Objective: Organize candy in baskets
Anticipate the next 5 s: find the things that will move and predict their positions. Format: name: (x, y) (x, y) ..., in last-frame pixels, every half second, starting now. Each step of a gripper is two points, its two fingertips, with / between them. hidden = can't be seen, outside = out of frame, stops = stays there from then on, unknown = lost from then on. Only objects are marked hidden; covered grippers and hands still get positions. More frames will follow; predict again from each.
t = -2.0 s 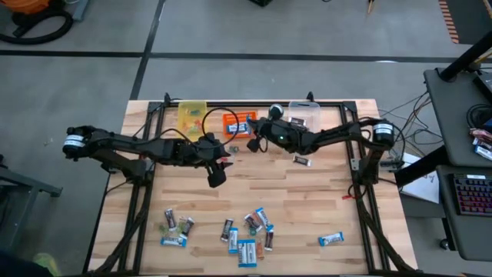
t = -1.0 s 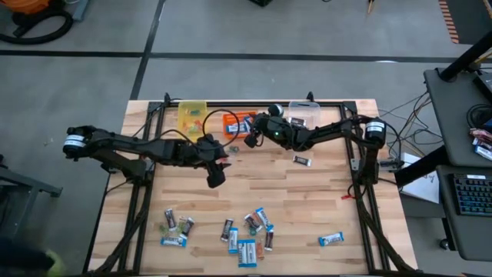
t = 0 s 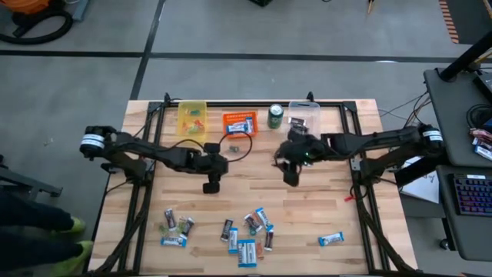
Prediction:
robot's left gripper: (225, 165)/(224, 172) (223, 158)/(223, 165) (219, 205)/(216, 211) (215, 218)/(218, 223) (223, 213)/(226, 216) (222, 219)/(227, 223) (225, 221)/(230, 225) (222, 217)/(226, 220) (223, 216)/(223, 216) (225, 220)/(225, 221) (218, 218)/(225, 226)
robot's right gripper: (273, 165)/(274, 160) (278, 185)/(278, 179) stops

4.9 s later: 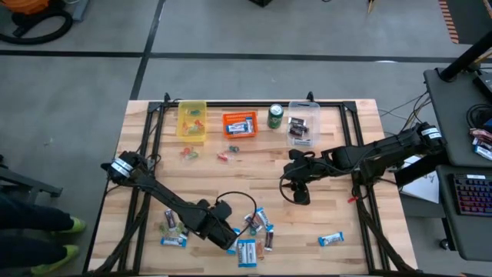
brown chocolate bar: hidden hidden hidden hidden hidden (264, 179) (268, 176) (271, 174) (283, 150) hidden hidden
robot's left gripper: (219, 219)/(225, 226) (216, 219)/(222, 227) (219, 222)/(220, 223) (234, 203)/(234, 205) (254, 183)/(255, 184) (263, 180)/(264, 182) (267, 177)/(268, 179) (267, 177)/(268, 179) (258, 170)/(263, 178) (244, 170)/(246, 178) (234, 182)/(234, 189)
robot's right gripper: (281, 186)/(281, 180) (281, 186)/(280, 180) (281, 186)/(280, 180) (273, 188)/(273, 182) (269, 182)/(270, 177) (269, 178)/(270, 173) (268, 177)/(269, 172) (269, 173)/(269, 173) (276, 156)/(276, 156) (307, 116)/(308, 116) (308, 114)/(308, 113)

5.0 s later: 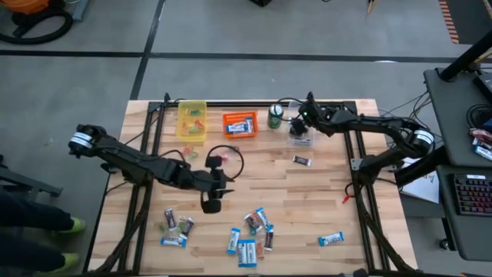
robot's left gripper: (234, 182)/(234, 189) (230, 176)/(231, 184) (223, 178)/(223, 186) (199, 197)/(201, 204) (174, 208)/(180, 213) (178, 215)/(185, 220) (178, 216)/(184, 221) (178, 216)/(183, 221) (181, 216)/(181, 216) (199, 186)/(199, 186) (191, 120)/(191, 120)
robot's right gripper: (308, 114)/(308, 113) (305, 113)/(310, 110) (290, 126)/(293, 123) (284, 136)/(287, 133) stops

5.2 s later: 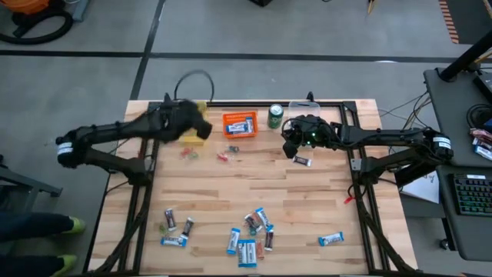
robot's left gripper: (195, 111)/(195, 111) (199, 115)/(199, 115) (197, 117)/(197, 117) (197, 113)/(197, 116) (201, 110)/(202, 113) (213, 120)/(214, 121) (229, 136)/(229, 138) (231, 139)/(232, 141) stops
robot's right gripper: (281, 134)/(283, 132) (281, 135)/(282, 133) (280, 138)/(282, 136) (280, 138)/(282, 136) (278, 145)/(279, 143) (280, 169)/(281, 167) (302, 210)/(303, 208) (331, 233)/(330, 230) (337, 247)/(337, 241) (335, 245)/(334, 233) (331, 238)/(331, 227)

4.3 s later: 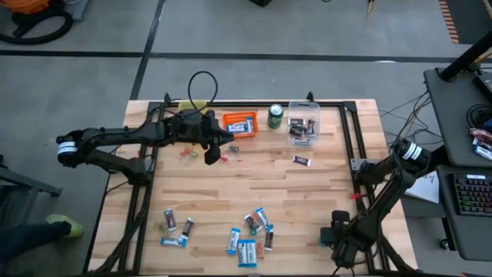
blue snack bar: (331, 239) (329, 236) (327, 234) hidden (314, 215) (291, 193) (263, 147) (250, 122) (248, 120) (247, 122) (246, 124)
robot's left gripper: (234, 137)/(234, 139) (234, 137)/(234, 139) (233, 138)/(234, 140) (234, 139)/(234, 141) (236, 147)/(236, 149) (237, 154)/(237, 156) (229, 161)/(229, 163) (216, 166)/(216, 168) (212, 169)/(213, 171) (216, 169)/(216, 171) (222, 166)/(223, 168)
robot's right gripper: (337, 248)/(336, 238) (331, 238)/(331, 227) (331, 233)/(330, 223) (325, 229)/(324, 222) (320, 221)/(320, 221) (287, 194)/(287, 194) (259, 143)/(259, 143) (248, 119)/(248, 118) (243, 118)/(243, 118) (243, 121)/(244, 120) (242, 123)/(245, 118)

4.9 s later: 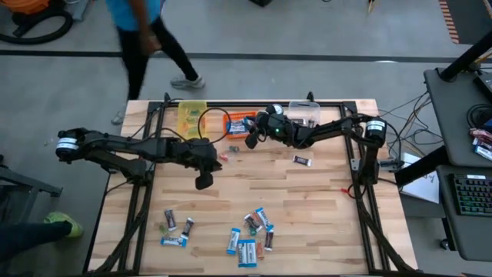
small red wrapped candy: (223, 157) hidden hidden hidden (221, 157) hidden hidden hidden hidden hidden (189, 125)
robot's left gripper: (221, 167)/(222, 169) (224, 161)/(225, 168) (225, 155)/(225, 163) (223, 157)/(223, 162) (220, 161)/(220, 161) (194, 120)/(194, 120) (191, 122)/(191, 122) (194, 123)/(197, 126) (204, 129)/(207, 133) (219, 144)/(221, 149) (225, 157)/(226, 162)
robot's right gripper: (242, 122)/(245, 117) (249, 133)/(252, 126) (260, 148)/(263, 140) (261, 151)/(263, 144) (261, 154)/(263, 146) (260, 154)/(263, 147) (260, 154)/(263, 147) (265, 157)/(268, 150) (292, 169)/(296, 162) (302, 170)/(305, 163) (300, 165)/(303, 159)

